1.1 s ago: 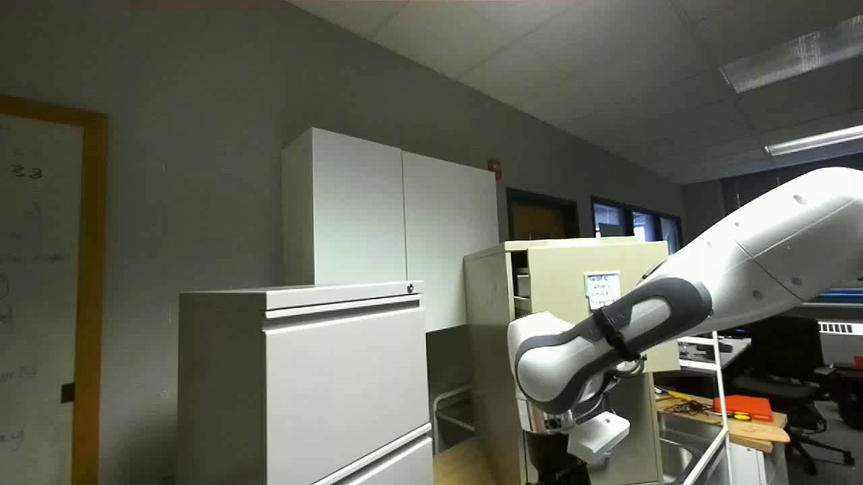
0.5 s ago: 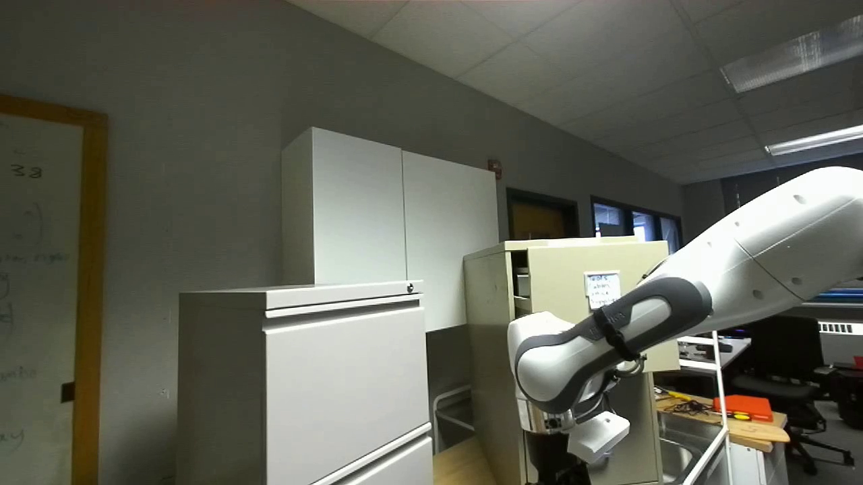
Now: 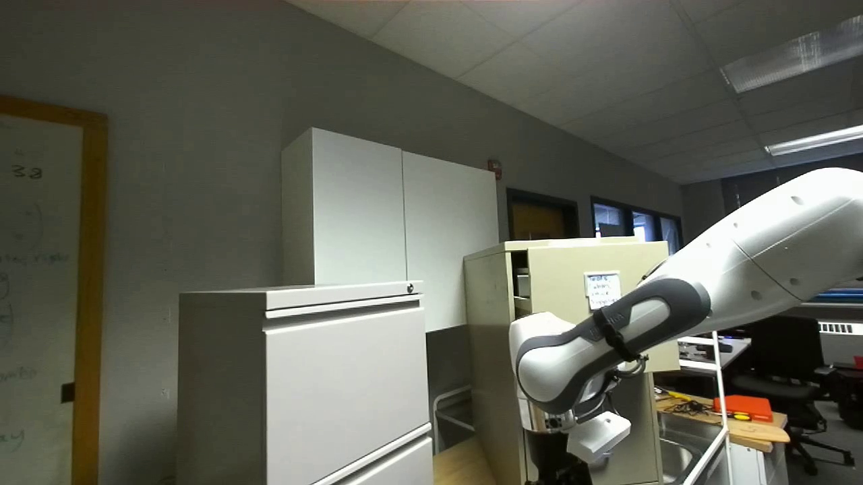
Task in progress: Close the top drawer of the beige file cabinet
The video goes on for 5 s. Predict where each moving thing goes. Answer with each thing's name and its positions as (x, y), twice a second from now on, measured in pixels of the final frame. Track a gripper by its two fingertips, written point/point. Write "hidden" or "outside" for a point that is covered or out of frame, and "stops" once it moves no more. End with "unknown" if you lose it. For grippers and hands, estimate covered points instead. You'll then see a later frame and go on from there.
beige file cabinet drawer with paper label: (597, 310) (597, 310) (597, 310) (597, 310) (597, 310) (597, 310) (597, 310) (594, 308) (588, 307) (582, 305) (578, 304)
gripper: outside outside (566, 444)/(558, 449) (551, 388)/(550, 388) (563, 333)/(563, 334) (574, 317)/(574, 318) (552, 327)/(551, 327) (548, 325)/(548, 325) (544, 323)/(543, 323) (539, 321)/(538, 321) (534, 319)/(533, 319)

